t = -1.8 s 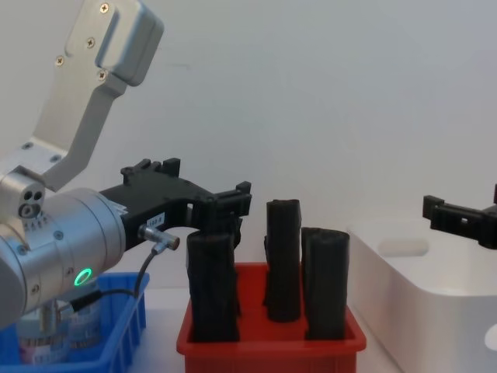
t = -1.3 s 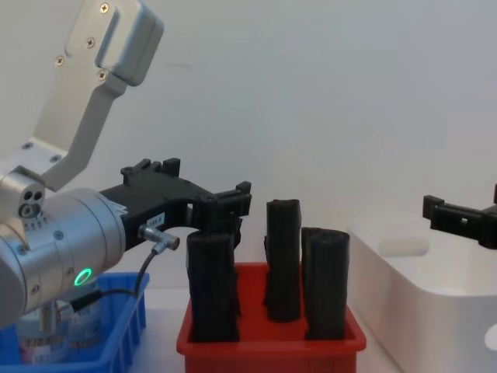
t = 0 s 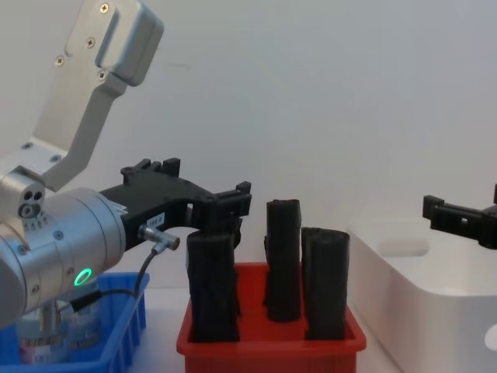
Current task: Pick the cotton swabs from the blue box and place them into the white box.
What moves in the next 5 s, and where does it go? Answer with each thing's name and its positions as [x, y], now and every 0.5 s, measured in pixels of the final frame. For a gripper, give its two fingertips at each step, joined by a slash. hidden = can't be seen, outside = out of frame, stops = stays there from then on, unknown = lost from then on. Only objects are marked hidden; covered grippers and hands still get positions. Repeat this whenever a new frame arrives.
right gripper: [428, 207]/[495, 194] [426, 207]/[495, 194] [390, 218]/[451, 204] [363, 227]/[416, 212] [346, 234]/[394, 216] [314, 248]/[362, 224] [301, 257]/[347, 232] [294, 263]/[340, 237] [287, 269]/[332, 242] [289, 268]/[326, 245] [292, 268]/[319, 248]

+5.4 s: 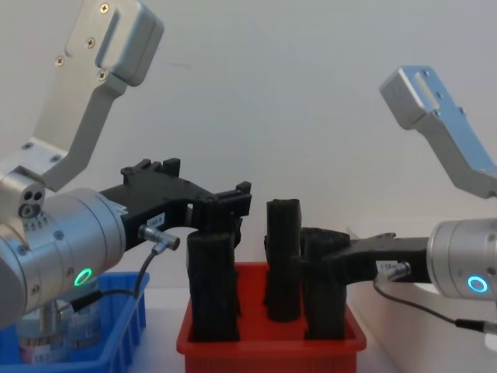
black garbage bag roll: [325, 301] [325, 301] [325, 301] [327, 281] [358, 192] [421, 104] [477, 85] [477, 172] [459, 278] hidden hidden
left gripper: [172, 166]/[245, 189] [172, 166]/[245, 189] [172, 166]/[245, 189] [172, 166]/[245, 189] [172, 166]/[245, 189] [172, 166]/[245, 189] [172, 166]/[245, 189] [172, 166]/[245, 189] [168, 168]/[240, 191] [141, 179]/[215, 201] [90, 200]/[169, 218]
right gripper: [294, 267]/[314, 250] [296, 267]/[312, 252] [296, 267]/[312, 252] [301, 241]/[321, 229] [339, 143]/[358, 139] [409, 51]/[427, 53] [471, 32]/[488, 36] [476, 58]/[495, 63] [470, 70]/[495, 75] [468, 73]/[495, 79] [468, 74]/[495, 79]

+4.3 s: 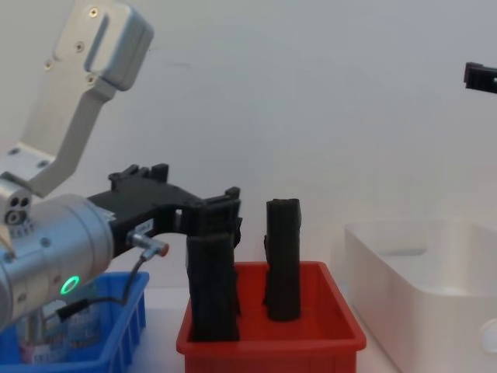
left gripper: [162, 171]/[234, 194] [110, 191]/[188, 211] [59, 212]/[142, 228] [34, 228]/[117, 242] [27, 240]/[105, 253] [19, 253]/[94, 265] [4, 268]/[77, 278] [0, 279]/[69, 288] [8, 280]/[78, 288] [2, 296]/[62, 306] [0, 306]/[55, 316]

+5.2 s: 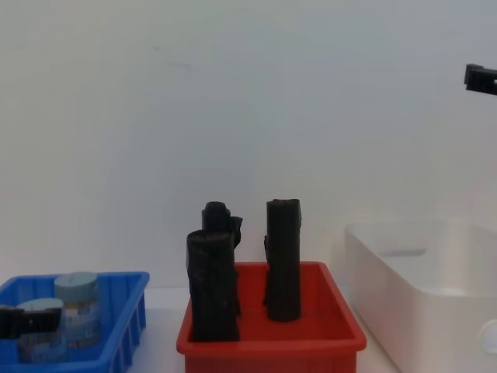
cotton swab jar with blue lid: [40, 337] [42, 337] [43, 336] [43, 336] [42, 336] [43, 321] [58, 255] [96, 189] [145, 140] [193, 91] [207, 87]
left gripper: [0, 309]/[55, 319] [0, 307]/[62, 318] [0, 309]/[70, 320] [0, 311]/[73, 323] [22, 314]/[70, 324] [36, 297]/[69, 305] [54, 233]/[83, 239] [96, 169]/[121, 174] [146, 122]/[169, 126] [196, 75]/[218, 78] [211, 69]/[232, 72]
right gripper: [468, 75]/[495, 80] [468, 75]/[495, 80] [468, 75]/[495, 80] [468, 75]/[495, 80] [468, 75]/[495, 80] [466, 73]/[495, 78] [447, 64]/[494, 67] [398, 74]/[454, 66] [337, 101]/[389, 76] [276, 128]/[324, 85] [251, 144]/[300, 98]

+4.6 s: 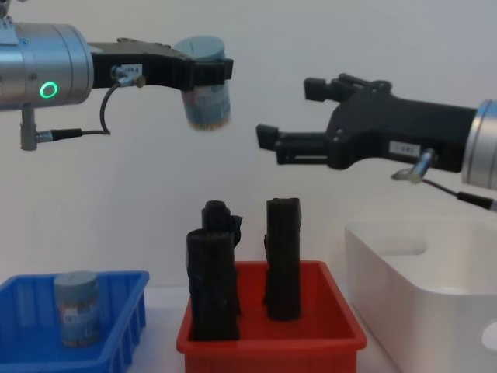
cotton swab jar with blue lid: [203, 83] [208, 88] [213, 93] [224, 98] [229, 103] [231, 105] [232, 105] [233, 105] [245, 105] [300, 112] [379, 135]
left gripper: [207, 66]/[228, 69] [212, 70]/[233, 73] [217, 75]/[238, 78] [229, 80]/[250, 83] [234, 84]/[256, 88] [236, 85]/[258, 89] [238, 85]/[259, 89] [233, 84]/[262, 88] [217, 82]/[269, 89] [208, 80]/[269, 89] [208, 80]/[269, 89]
right gripper: [261, 136]/[308, 89] [248, 147]/[297, 102] [234, 158]/[285, 115] [223, 156]/[276, 118] [215, 151]/[270, 116] [209, 147]/[264, 113] [210, 142]/[252, 115] [213, 138]/[242, 119] [225, 138]/[254, 119] [280, 142]/[309, 126] [356, 161]/[382, 149]

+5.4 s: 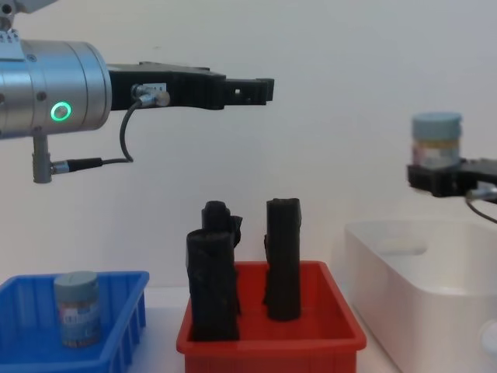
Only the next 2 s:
cotton swab jar with blue lid: [436, 152] [474, 195] [474, 236] hidden hidden
right gripper: [411, 176]/[436, 166] [450, 214]/[478, 208] [448, 216]/[486, 210] [445, 216]/[492, 211] [442, 217]/[495, 211]

